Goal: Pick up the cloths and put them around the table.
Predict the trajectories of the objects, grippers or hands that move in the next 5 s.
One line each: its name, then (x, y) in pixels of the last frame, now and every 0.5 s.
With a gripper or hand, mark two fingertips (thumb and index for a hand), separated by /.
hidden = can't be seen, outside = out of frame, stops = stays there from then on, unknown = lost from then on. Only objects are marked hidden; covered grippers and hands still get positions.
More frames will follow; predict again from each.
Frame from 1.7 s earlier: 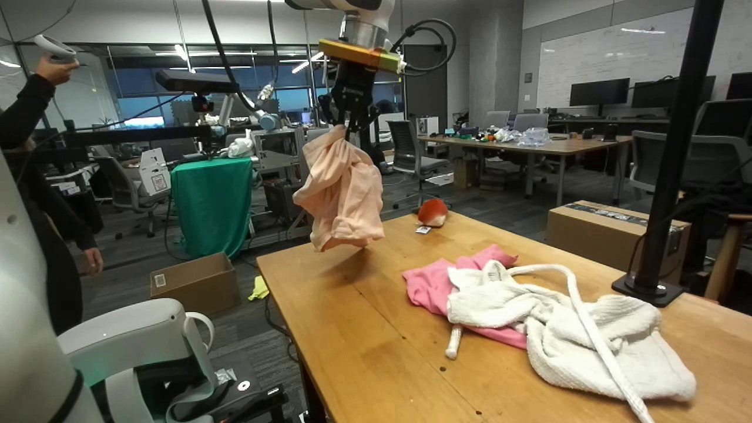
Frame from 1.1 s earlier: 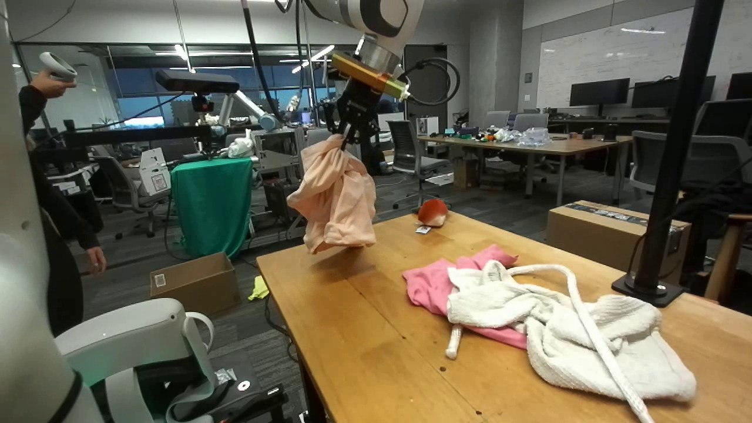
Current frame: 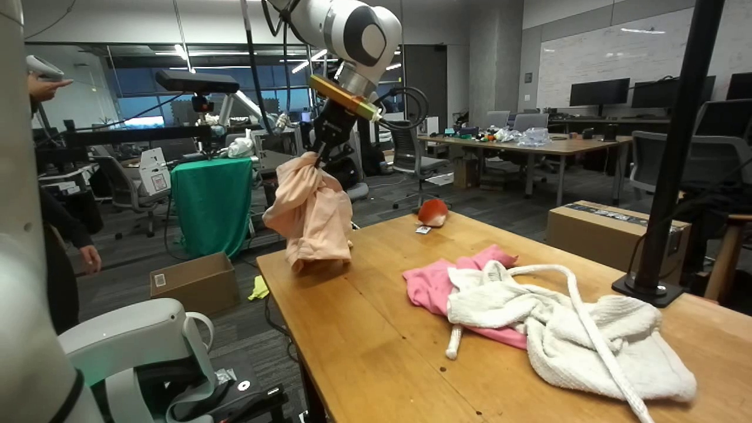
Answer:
peach cloth: (310, 214) (313, 246) stops
human hand on the left: (39, 75)/(71, 82) (55, 79)/(85, 85) (70, 100)/(97, 102) (69, 132)/(95, 134) (62, 163)/(83, 166) outside outside outside outside outside outside
human hand on the right: (100, 260)/(96, 271) (99, 262)/(96, 272) (94, 265)/(89, 275) (88, 268)/(83, 278) (82, 269)/(79, 280) (79, 270)/(76, 280) (81, 271)/(77, 280) (86, 271)/(81, 280) stops
gripper: (313, 175)/(309, 173) (335, 179)/(312, 169) (393, 180)/(355, 176) (474, 190)/(430, 196) (563, 203)/(510, 216) (598, 241)/(536, 247) (580, 278)/(526, 271) (560, 293)/(520, 275) (544, 311)/(520, 283) (536, 327)/(520, 295) (532, 324)/(521, 300)

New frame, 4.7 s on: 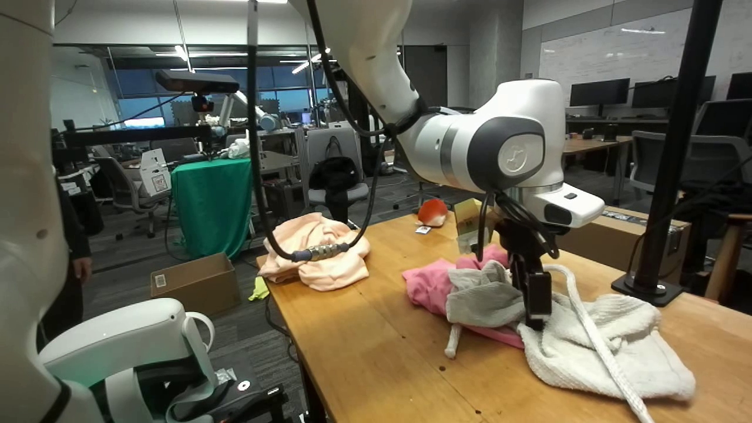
white towel: (571, 331) (571, 330) (572, 332) (583, 329) (600, 305) (633, 273) (666, 241) (693, 228) (718, 220) (731, 197) hidden
white rope: (557, 313) (557, 313) (557, 314) (561, 314) (582, 309) (586, 308) (591, 306) stops
human hand on the left: outside outside outside outside outside outside outside outside (15, 106)/(39, 111) (28, 121)/(58, 125) outside
human hand on the right: (90, 270)/(86, 281) (90, 270)/(86, 281) (90, 271)/(86, 282) (91, 272)/(86, 283) (93, 273)/(87, 283) (94, 272)/(89, 282) (95, 271)/(91, 281) (99, 269)/(96, 279) (107, 268)/(104, 277) stops
gripper: (533, 328)/(519, 295) (531, 320)/(524, 302) (527, 311)/(526, 308) (531, 303)/(530, 299) (583, 239)/(579, 236) (630, 158)/(625, 157) (666, 135)/(659, 134) (704, 134)/(696, 134) outside outside outside

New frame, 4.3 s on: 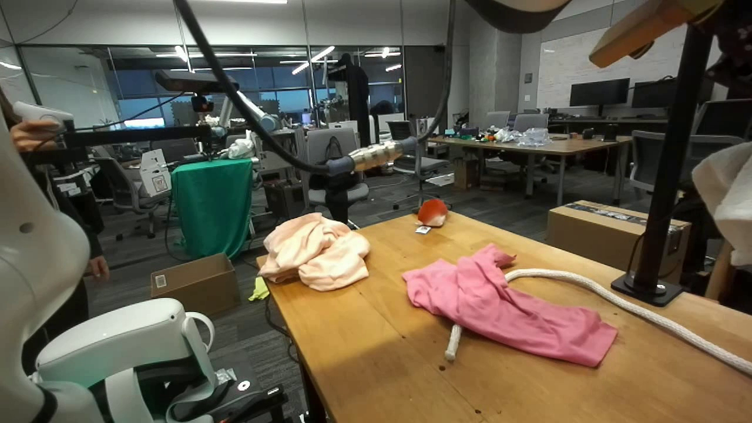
white towel: (731, 197) hidden hidden hidden hidden (740, 343) stops
gripper: outside outside outside outside outside outside outside/(712, 213) (683, 251)/(604, 237) (600, 270)/(539, 249) (540, 272)/(498, 243) (514, 292)/(479, 257)

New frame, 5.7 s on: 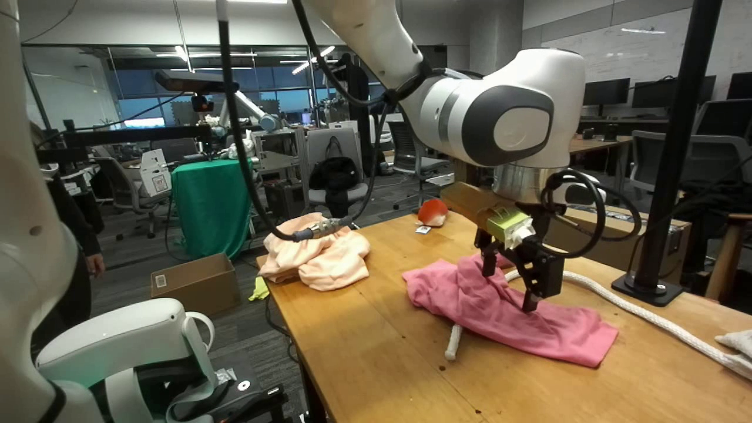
pink shirt: (502, 305) (502, 305) (502, 305) (504, 308) (507, 308) (510, 307) (509, 302) (514, 276) (522, 255) (530, 245) (539, 240)
gripper: (527, 310)/(489, 278) (528, 317)/(489, 285) (525, 327)/(488, 294) (527, 340)/(490, 306) (528, 341)/(494, 311) (518, 332)/(507, 321) (516, 322)/(510, 318) (519, 273)/(513, 269) (527, 227)/(520, 224) (531, 207)/(523, 204) (536, 194)/(528, 190)

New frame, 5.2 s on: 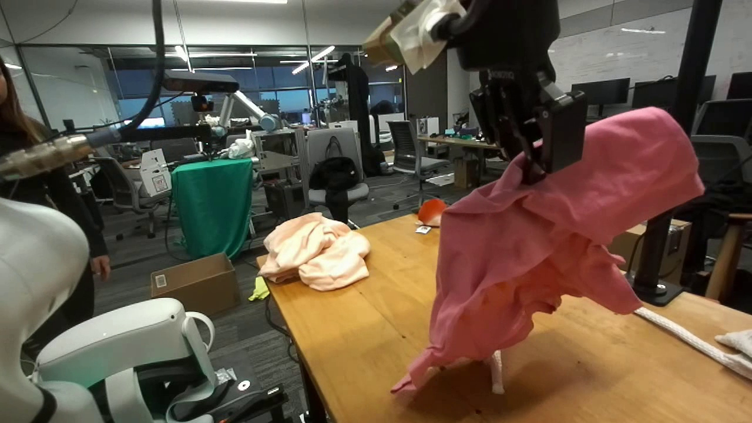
pink shirt: (543, 239) (505, 266) (467, 303) (473, 342) (491, 372) (493, 393) stops
human hand on the left: outside outside outside outside outside outside outside outside (11, 145)/(31, 152) (28, 155)/(52, 160) (43, 165)/(69, 168)
gripper: (539, 190)/(531, 186) (518, 199)/(510, 194) (453, 244)/(449, 237) (475, 301)/(470, 294) (508, 356)/(503, 347) (503, 392)/(498, 380) (517, 391)/(493, 344) (542, 334)/(498, 291) (531, 280)/(482, 256) (528, 284)/(473, 265) (534, 284)/(475, 272)

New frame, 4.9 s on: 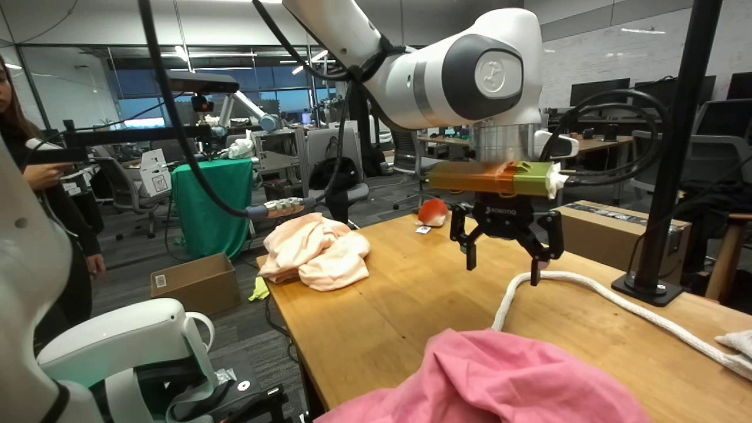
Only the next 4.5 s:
white rope: (605, 313) (605, 313) (605, 313) (605, 313) (605, 313) (606, 313) (607, 313) (609, 313) (614, 306) (620, 299)
human hand on the left: (42, 165)/(69, 167) (45, 170)/(68, 172) (47, 176)/(66, 178) (49, 178)/(67, 179) (51, 183)/(67, 185) outside outside outside outside (12, 101)/(31, 107)
gripper: (533, 283)/(474, 270) (537, 299)/(477, 285) (541, 317)/(481, 301) (528, 323)/(472, 304) (518, 326)/(464, 307) (525, 334)/(469, 314) (526, 336)/(484, 321) (515, 331)/(507, 328) (522, 322)/(515, 320) (543, 260)/(536, 260)

